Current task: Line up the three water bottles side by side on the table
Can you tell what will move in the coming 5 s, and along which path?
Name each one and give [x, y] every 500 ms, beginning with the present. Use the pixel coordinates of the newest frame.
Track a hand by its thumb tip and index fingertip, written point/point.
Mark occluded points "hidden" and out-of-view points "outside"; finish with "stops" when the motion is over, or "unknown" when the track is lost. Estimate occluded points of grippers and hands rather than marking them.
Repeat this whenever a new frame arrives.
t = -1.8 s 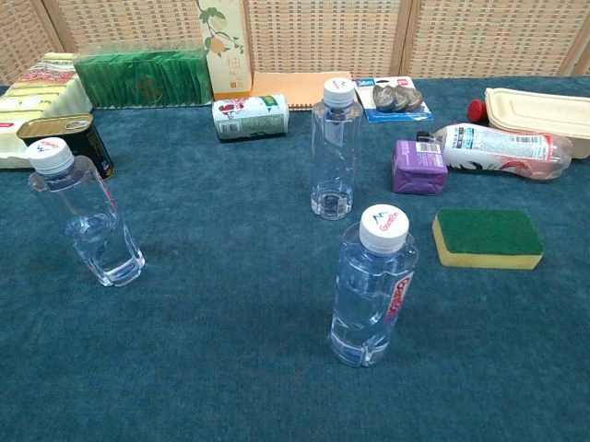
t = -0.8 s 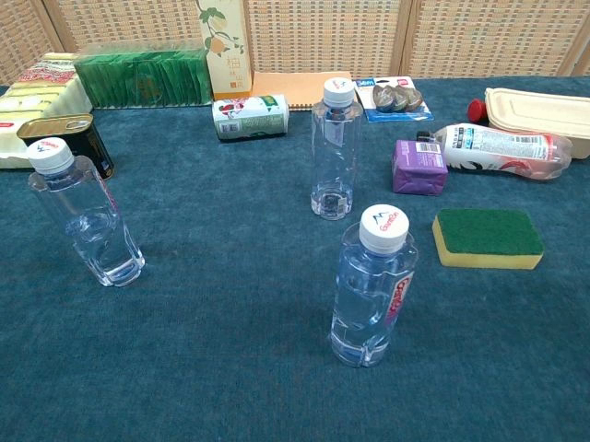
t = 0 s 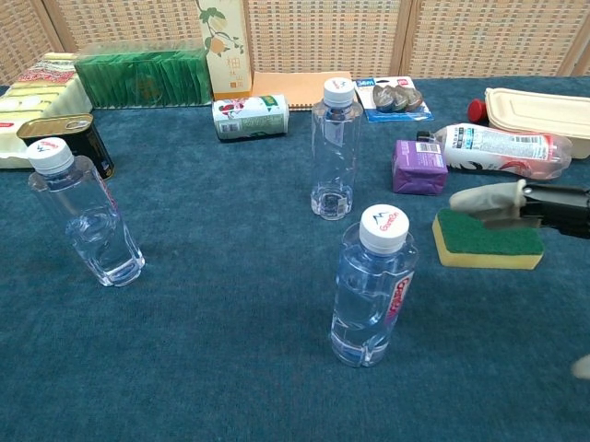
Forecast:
clear water bottle with red label: [372, 289] [372, 289] [380, 287] [380, 259] [366, 187] [377, 174] [399, 183] [411, 193] stops
clear water bottle with white cap: [336, 151] [336, 151] [336, 151] [336, 151] [337, 148] [341, 143] [344, 145] [347, 140] [349, 147] stops
right robot hand: [573, 369]/[452, 202] [429, 346]/[348, 204] [389, 326]/[349, 236] [353, 281]/[344, 232] [336, 197]/[337, 156] [348, 178]/[354, 141] [375, 191]/[374, 135] [430, 199]/[407, 88] [491, 178]/[463, 50] outside outside

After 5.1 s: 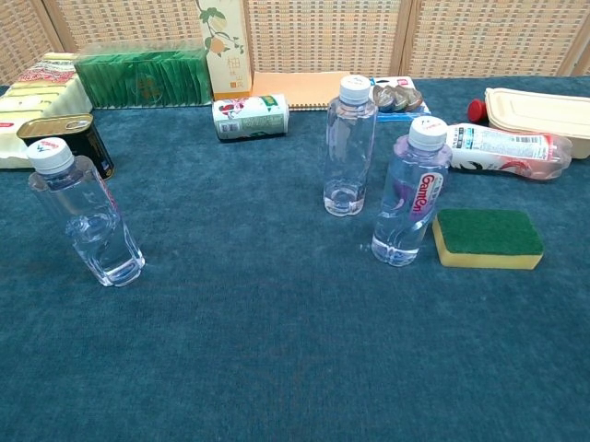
clear water bottle with white cap: [349, 147] [349, 147] [349, 147] [349, 147] [349, 147] [333, 135] [301, 137] [301, 167] [312, 182] stops
left robot hand: outside [231, 68]/[262, 3] [297, 101]/[326, 32] [348, 129]/[371, 65] [365, 132]/[379, 98] [349, 121]/[364, 107] [312, 125]/[335, 115] [310, 157]/[338, 147] [319, 177]/[349, 156] [316, 187]/[357, 129] [303, 192]/[348, 128]

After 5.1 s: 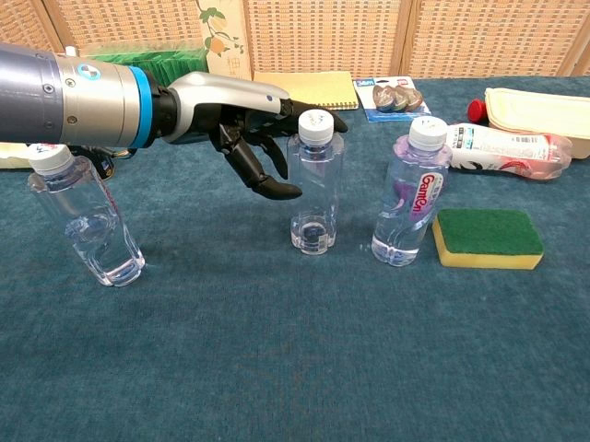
clear water bottle with white cap: [87, 215] [87, 215] [87, 215] [87, 215] [87, 215] [90, 213] [106, 197] [157, 159] [229, 152] [240, 163] [245, 170]
left robot hand: [301, 192]/[347, 129] [295, 169]/[338, 99] [231, 91]/[278, 11] outside outside [50, 250]/[98, 152] [117, 218]/[148, 166] [170, 178]/[189, 146] [241, 169]/[256, 143] [253, 179]/[268, 149] [258, 187]/[274, 157]

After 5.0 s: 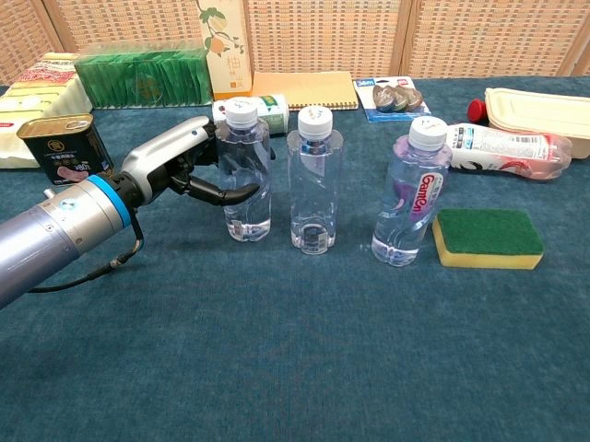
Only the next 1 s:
left robot hand: [258, 187]/[274, 157] [259, 200]/[273, 124] [241, 202]/[251, 112]

